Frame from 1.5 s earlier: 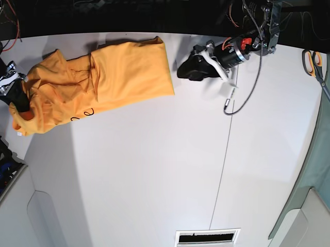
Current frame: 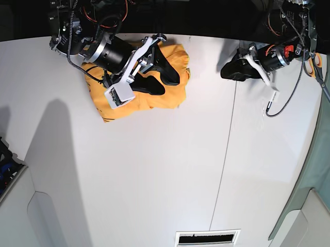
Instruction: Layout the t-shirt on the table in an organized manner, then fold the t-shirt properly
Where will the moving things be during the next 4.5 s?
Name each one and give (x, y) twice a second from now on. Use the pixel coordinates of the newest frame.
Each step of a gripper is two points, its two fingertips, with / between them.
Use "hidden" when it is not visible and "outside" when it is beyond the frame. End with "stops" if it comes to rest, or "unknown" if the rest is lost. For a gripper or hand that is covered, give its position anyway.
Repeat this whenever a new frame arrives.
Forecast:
orange t-shirt: (137, 80) (136, 79) (136, 78) (147, 94) (156, 96) stops
robot's left gripper: (233, 80)/(222, 77) (213, 97)/(212, 95) (142, 52)/(140, 51) (183, 95)/(182, 94) (200, 123)/(199, 122) (181, 110)/(180, 109) (164, 87)/(163, 86) (177, 100)/(176, 99) (226, 65)/(225, 64) outside
robot's right gripper: (180, 84)/(167, 93) (131, 139)/(131, 139) (117, 132)/(117, 132) (109, 107)/(108, 107) (126, 101)/(126, 101) (135, 134)/(135, 134) (145, 108)/(145, 109) (134, 146)/(134, 146) (42, 107)/(42, 107) (53, 13)/(53, 13)

